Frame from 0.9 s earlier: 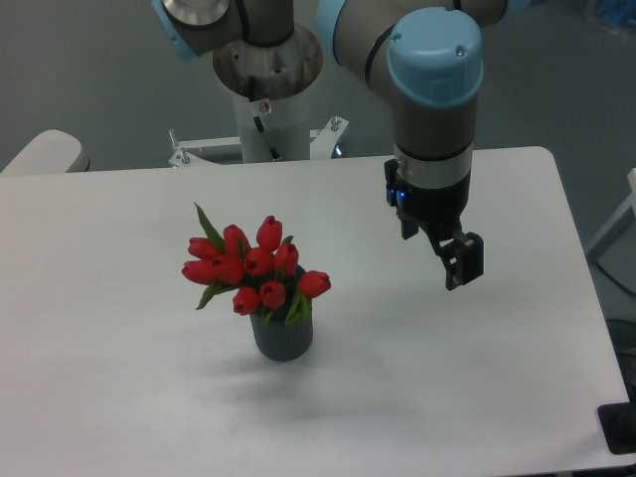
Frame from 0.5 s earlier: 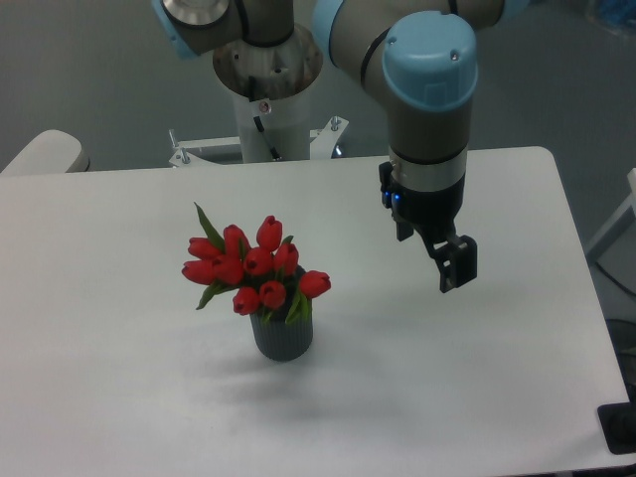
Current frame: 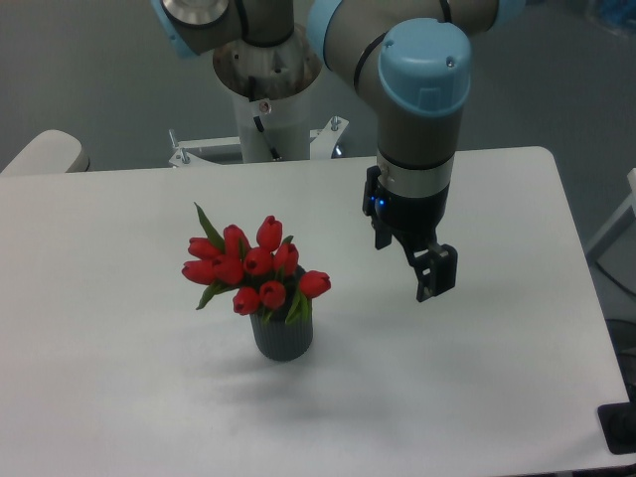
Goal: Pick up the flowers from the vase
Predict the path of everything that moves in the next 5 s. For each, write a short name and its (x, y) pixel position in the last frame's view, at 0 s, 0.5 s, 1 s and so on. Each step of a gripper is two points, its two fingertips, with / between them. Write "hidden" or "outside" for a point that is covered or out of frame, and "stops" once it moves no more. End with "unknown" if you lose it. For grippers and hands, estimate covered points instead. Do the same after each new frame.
gripper: (425, 294)/(386, 246) (398, 300)/(354, 254) (395, 300)/(349, 254) (377, 305)/(326, 261) (392, 292)/(340, 251) (358, 295)/(317, 250) (319, 297)/(278, 250) (299, 301)/(262, 252) (279, 305)/(245, 255) (273, 309)/(248, 271) (270, 305)/(253, 281)

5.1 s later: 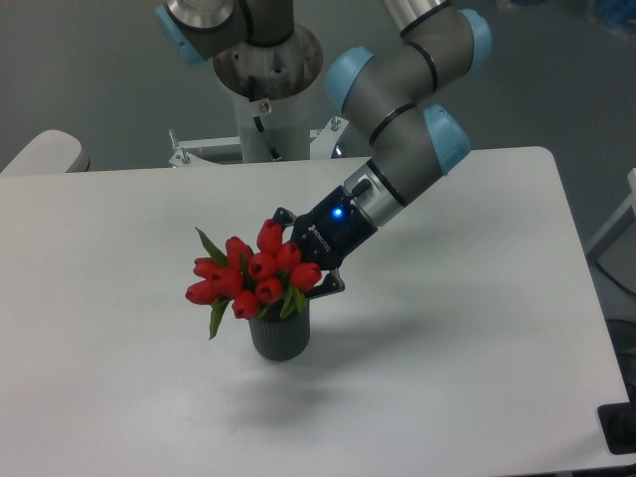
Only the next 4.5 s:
red tulip bouquet: (255, 277) (254, 261) (253, 243) (253, 223) (253, 198) (260, 177) (375, 206) (473, 269) (498, 292) (501, 295)
gripper: (269, 305)/(253, 282) (272, 293)/(256, 272) (266, 274)/(247, 252) (268, 260)/(246, 237) (264, 240)/(238, 216) (267, 227)/(239, 202) (380, 245)/(349, 224) (476, 295)/(444, 279) (492, 315)/(460, 298) (496, 316)/(463, 300)

